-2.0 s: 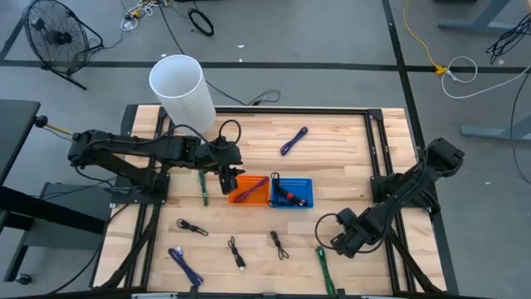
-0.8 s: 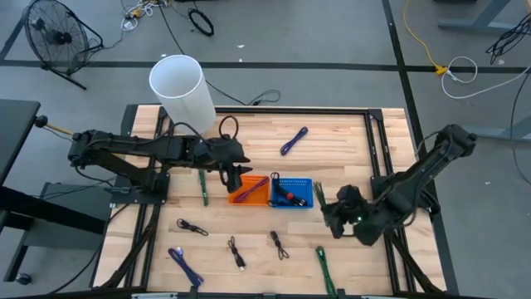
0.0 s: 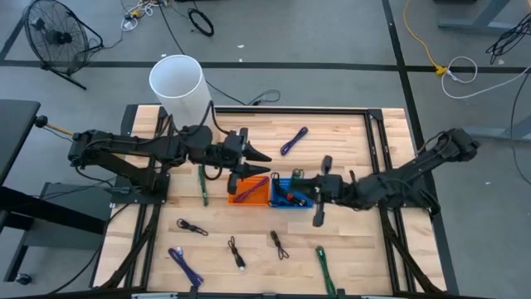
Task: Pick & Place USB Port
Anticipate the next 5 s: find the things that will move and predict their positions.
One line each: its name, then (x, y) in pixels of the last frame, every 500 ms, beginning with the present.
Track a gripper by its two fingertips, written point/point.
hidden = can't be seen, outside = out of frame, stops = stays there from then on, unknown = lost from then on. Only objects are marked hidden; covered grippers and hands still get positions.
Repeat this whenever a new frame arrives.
green coiled cable: (295, 184) (276, 173) (274, 172) (271, 173) (263, 178) (254, 183) (248, 187) stops
robot's left gripper: (271, 160)/(270, 169) (272, 159)/(271, 169) (275, 162)/(275, 168) (273, 164)/(273, 166) (254, 172)/(254, 173) (250, 185)/(250, 185) (251, 187)/(251, 188) (250, 183)/(252, 189) (227, 171)/(231, 178) (199, 172)/(207, 176) (199, 182)/(207, 184)
robot's right gripper: (290, 184)/(290, 184) (272, 171)/(272, 171) (268, 170)/(268, 169) (268, 174)/(269, 169) (273, 167)/(277, 157) (275, 163)/(279, 153) stops

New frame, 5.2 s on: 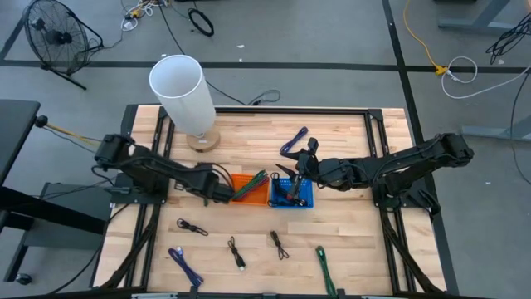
green coiled cable: (203, 185) hidden (204, 184) (217, 179) (239, 172) (256, 167) (254, 169) (252, 172) stops
robot's left gripper: (198, 186)/(206, 187) (203, 189)/(210, 191) (194, 187)/(195, 188) (215, 174)/(216, 175) (250, 172)/(251, 174) (253, 173)/(255, 174) (253, 173)/(254, 175) (248, 176)/(252, 180) (253, 179)/(257, 183) (256, 187)/(257, 188) (256, 194)/(257, 197)

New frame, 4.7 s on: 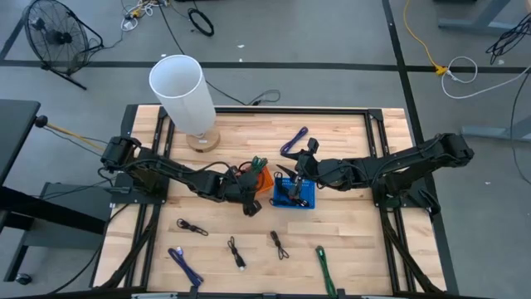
green coiled cable: (248, 177) (248, 176) (249, 175) (249, 174) (249, 175) (248, 177) (249, 187) stops
green coiled cable: (251, 174) (251, 174) (251, 174) (251, 174) (251, 175) (251, 179) (251, 191) stops
orange basket: (251, 181) (250, 180) (250, 180) (250, 179) (250, 179) (250, 182) (250, 192) stops
maroon coiled cable: (253, 179) (253, 178) (253, 177) (253, 176) (253, 176) (253, 180) (253, 191) stops
robot's left gripper: (257, 189)/(257, 190) (255, 194)/(257, 198) (255, 200)/(256, 202) (256, 191)/(257, 196) (253, 189)/(255, 198) (250, 196)/(252, 205) (248, 207)/(248, 217) (249, 199)/(250, 209) (256, 203)/(257, 213) (262, 184)/(263, 194) (260, 149)/(262, 158)
robot's right gripper: (277, 165)/(281, 155) (277, 164)/(281, 154) (277, 163)/(281, 153) (277, 163)/(281, 154) (277, 163)/(281, 154) (277, 163)/(281, 154) (277, 163)/(281, 153) (277, 163)/(281, 153) (277, 161)/(282, 152) (277, 161)/(282, 152) (287, 149)/(293, 141)

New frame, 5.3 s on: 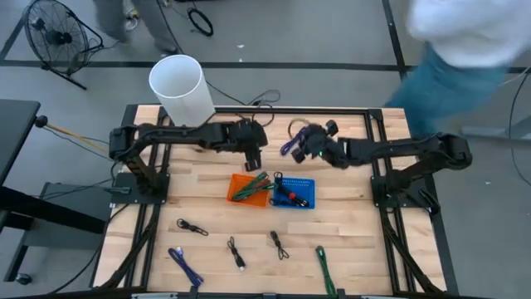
robot's left gripper: (258, 141)/(261, 150) (257, 138)/(258, 147) (256, 142)/(257, 150) (256, 142)/(256, 151) (256, 142)/(256, 151) (257, 143)/(259, 152) (281, 142)/(282, 151) (298, 131)/(299, 140) (299, 128)/(300, 137) (301, 138)/(301, 139) (301, 143)/(301, 144)
robot's right gripper: (297, 135)/(305, 129) (302, 130)/(309, 128) (294, 138)/(303, 136) (291, 140)/(301, 140) (294, 142)/(294, 142) (291, 137)/(291, 137) (293, 127)/(293, 127) (300, 129)/(300, 129) (297, 138)/(297, 138) (297, 144)/(297, 144) (296, 156)/(296, 154)

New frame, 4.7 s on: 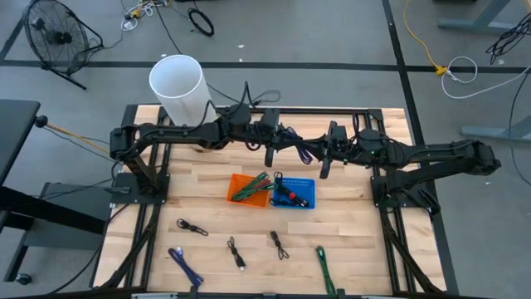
purple coiled cable: (299, 145) (295, 151) (271, 177) (262, 179) (252, 181) stops
robot's left gripper: (302, 140)/(302, 141) (301, 143)/(301, 144) (278, 177)/(278, 178) (257, 185)/(257, 186) (255, 181)/(255, 182) (255, 183)/(255, 184) (256, 183)/(256, 185) (256, 177)/(257, 184) (252, 175)/(253, 184) (221, 213)/(221, 222) (196, 218)/(195, 227)
robot's right gripper: (297, 146)/(297, 146) (296, 164)/(297, 159) (305, 176)/(307, 168) (304, 171)/(307, 163) (303, 171)/(305, 163) (302, 170)/(305, 163) (302, 170)/(305, 163) (302, 170)/(305, 163) (303, 171)/(305, 163) (304, 171)/(306, 164) (299, 170)/(301, 162)

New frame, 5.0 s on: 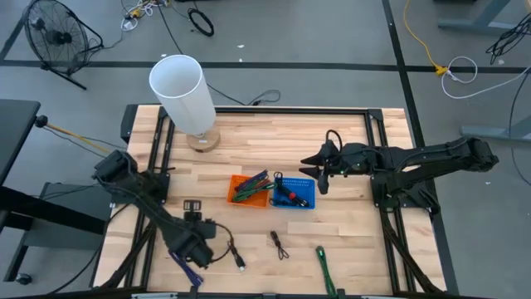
black coiled cable: (192, 228) (192, 228) (192, 228) (198, 227) (216, 225) (240, 216) (266, 199) (284, 190) (289, 189) stops
robot's left gripper: (196, 218)/(195, 227) (191, 225)/(190, 234) (197, 228)/(196, 237) (202, 232)/(202, 232) (219, 229)/(219, 229) (244, 213)/(244, 213) (272, 205)/(272, 205) (288, 192)/(288, 192) (292, 192)/(292, 192) (293, 191)/(293, 191) (286, 180)/(286, 186)
robot's right gripper: (299, 170)/(301, 162) (297, 173)/(299, 165) (297, 177)/(298, 169) (297, 178)/(298, 170) (296, 178)/(297, 171) (293, 180)/(293, 171) (296, 190)/(295, 179) (298, 193)/(296, 182) (293, 191)/(292, 183) (292, 182)/(292, 181) (296, 178)/(296, 178)

